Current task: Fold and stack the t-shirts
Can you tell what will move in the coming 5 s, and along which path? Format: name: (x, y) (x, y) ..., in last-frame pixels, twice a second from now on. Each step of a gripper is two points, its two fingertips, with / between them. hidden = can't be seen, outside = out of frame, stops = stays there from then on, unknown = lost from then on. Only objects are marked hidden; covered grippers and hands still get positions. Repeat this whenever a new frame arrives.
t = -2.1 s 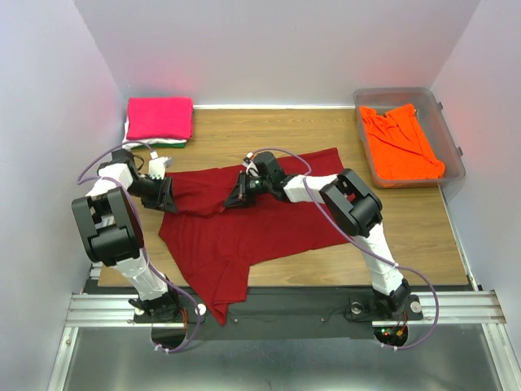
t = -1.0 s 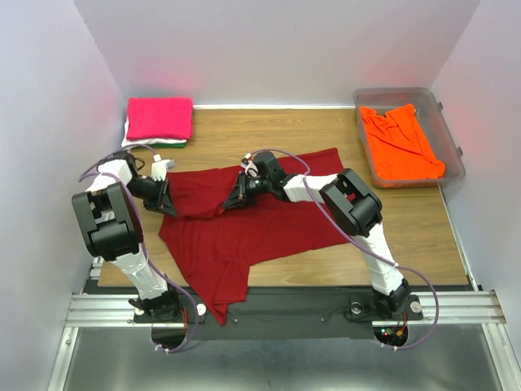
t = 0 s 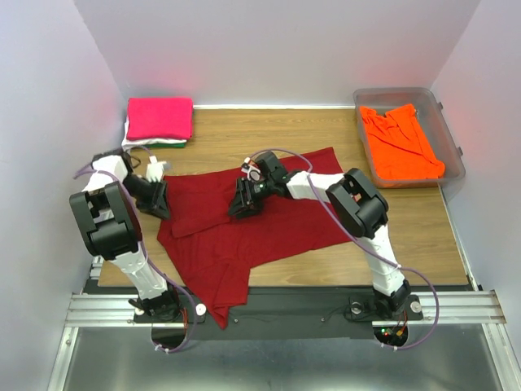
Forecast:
dark red t-shirt: (255, 222) (255, 222) (256, 212) (259, 196) stops
robot's left gripper: (165, 217)/(170, 217) (165, 188)/(167, 188) (167, 187)/(167, 187) (182, 152)/(182, 152) (178, 169)/(183, 171) (185, 212)/(189, 213) (186, 211)/(189, 212) (185, 209)/(189, 209) (183, 201)/(186, 201) (178, 199)/(185, 203) (188, 242)/(192, 254)
robot's right gripper: (228, 214)/(235, 217) (278, 166)/(281, 166) (315, 159)/(318, 160) (323, 151)/(330, 152) (328, 160)/(338, 158) (302, 207)/(309, 202) (241, 250)/(246, 238) (233, 259)/(236, 253) (245, 262)/(246, 260) (266, 225)/(270, 215) (347, 225)/(354, 215)

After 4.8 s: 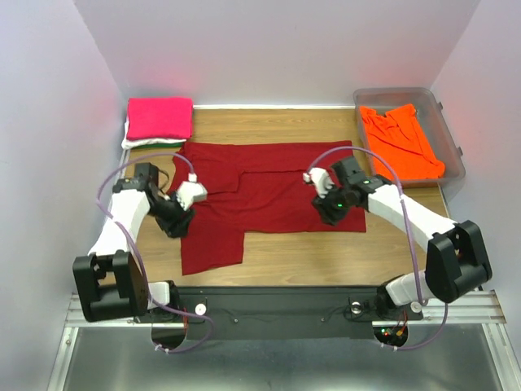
dark red t-shirt: (259, 195) (259, 195) (259, 195) (259, 195) (259, 195) (258, 195) (258, 194) (261, 188) (262, 183) stops
robot's left gripper: (181, 226)/(187, 236) (193, 243)/(196, 258) (190, 235)/(193, 245) (185, 230)/(188, 240) (186, 240)/(189, 250) (184, 244)/(184, 244) (183, 236)/(183, 236) (179, 231)/(179, 231) (182, 193)/(182, 193) (183, 177)/(183, 177) (182, 169)/(186, 173)
robot's right gripper: (322, 222)/(328, 213) (355, 228)/(362, 217) (353, 229)/(359, 219) (358, 238)/(361, 229) (360, 230)/(360, 229) (362, 226)/(362, 226) (365, 222)/(365, 222) (369, 219)/(369, 219) (361, 190)/(361, 190) (355, 179)/(355, 179) (353, 177)/(358, 169)

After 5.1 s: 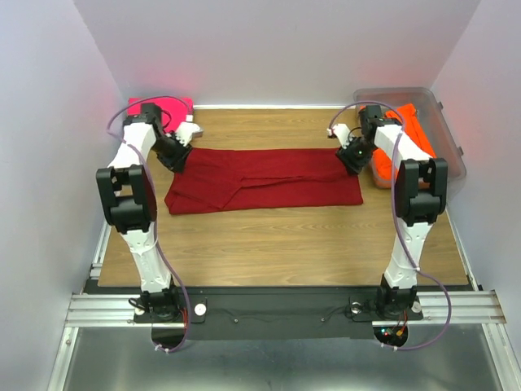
dark red t-shirt: (263, 179) (263, 179) (264, 183) (263, 199) stops
robot's left gripper: (179, 167)/(183, 172) (172, 203)/(178, 206) (179, 216)/(179, 216) (171, 237)/(176, 241) (169, 215)/(176, 218) (169, 215)/(176, 217) (169, 214)/(176, 215) (169, 214)/(176, 215) (167, 215)/(174, 216) (172, 219)/(175, 220) (172, 208)/(172, 208)
robot's right gripper: (353, 175)/(359, 167) (352, 193)/(360, 189) (355, 198)/(356, 198) (356, 204)/(365, 199) (273, 197)/(278, 192) (220, 234)/(226, 227) (219, 237)/(226, 230) (216, 232)/(221, 227) (219, 229)/(219, 229) (219, 228)/(219, 228) (220, 220)/(220, 220)

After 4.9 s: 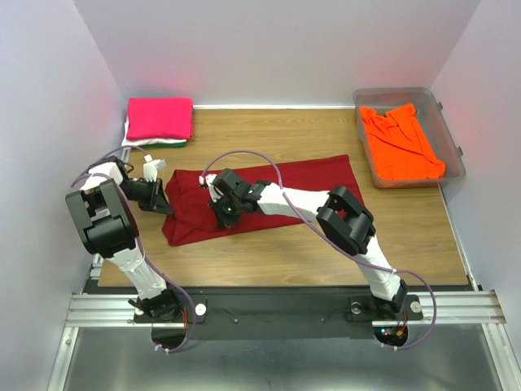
dark red t-shirt: (260, 200) (260, 200) (260, 200) (260, 200) (260, 200) (265, 196) (267, 196) (268, 198) (274, 203) stops
robot's left gripper: (173, 212)/(173, 212) (175, 193)/(175, 193) (181, 178)/(181, 178) (177, 174)/(184, 173) (193, 208)/(197, 210) (193, 190)/(194, 190) (214, 140)/(217, 141) (209, 180)/(209, 180) (229, 158)/(229, 158) (228, 138)/(245, 145) (242, 146)/(242, 146)
robot's right gripper: (220, 225)/(220, 225) (227, 196)/(227, 196) (230, 175)/(230, 175) (242, 172)/(253, 167) (321, 183)/(330, 179) (327, 206)/(332, 203) (308, 218)/(312, 214) (322, 222)/(324, 220) (309, 248)/(311, 246) (271, 206)/(275, 202) (271, 154)/(276, 152)

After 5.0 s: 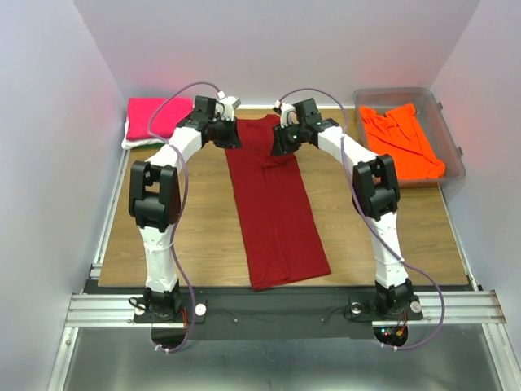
dark red t-shirt: (277, 205) (277, 198) (279, 189) (280, 187) (279, 188) stops
robot's left gripper: (242, 146)/(242, 146) (246, 152)/(246, 152) (243, 143)/(245, 143) (235, 142)/(239, 143) (258, 215)/(258, 216) (248, 216)/(252, 221) (231, 166)/(246, 192) (239, 248)/(238, 263) (247, 258)/(246, 266) (247, 260)/(244, 269) (247, 262)/(246, 264)
robot's right gripper: (271, 154)/(276, 152) (281, 143)/(285, 143) (286, 133)/(292, 133) (285, 135)/(295, 134) (304, 207)/(311, 206) (303, 222)/(310, 220) (326, 203)/(339, 173) (326, 265)/(321, 246) (318, 276)/(313, 265) (313, 270)/(310, 262) (312, 265)/(312, 265)

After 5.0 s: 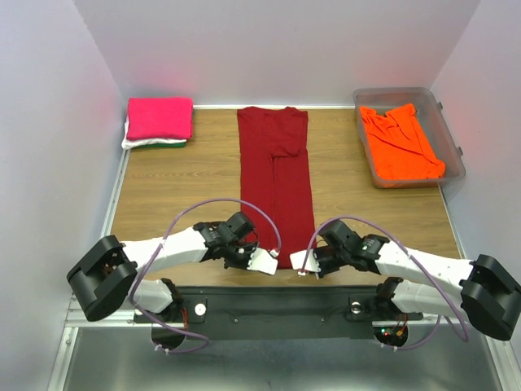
dark red t-shirt: (276, 189) (275, 190) (275, 183) (274, 171) (273, 164) (273, 162) (273, 162) (273, 162) (273, 162) (272, 158) (271, 173)
robot's left gripper: (247, 262)/(246, 264) (245, 263)/(245, 263) (245, 237)/(245, 237) (244, 189)/(244, 189) (243, 167)/(243, 167) (241, 160)/(241, 163) (224, 159)/(228, 171) (240, 201)/(240, 217) (241, 200)/(241, 213) (239, 198)/(239, 198) (238, 203)/(238, 203)
robot's right gripper: (312, 265)/(312, 265) (313, 257)/(313, 257) (315, 248)/(315, 248) (312, 198)/(312, 198) (307, 169)/(307, 169) (304, 166)/(304, 163) (315, 171)/(317, 160) (302, 214)/(301, 203) (301, 214)/(301, 205) (302, 204)/(302, 204) (310, 199)/(310, 199)

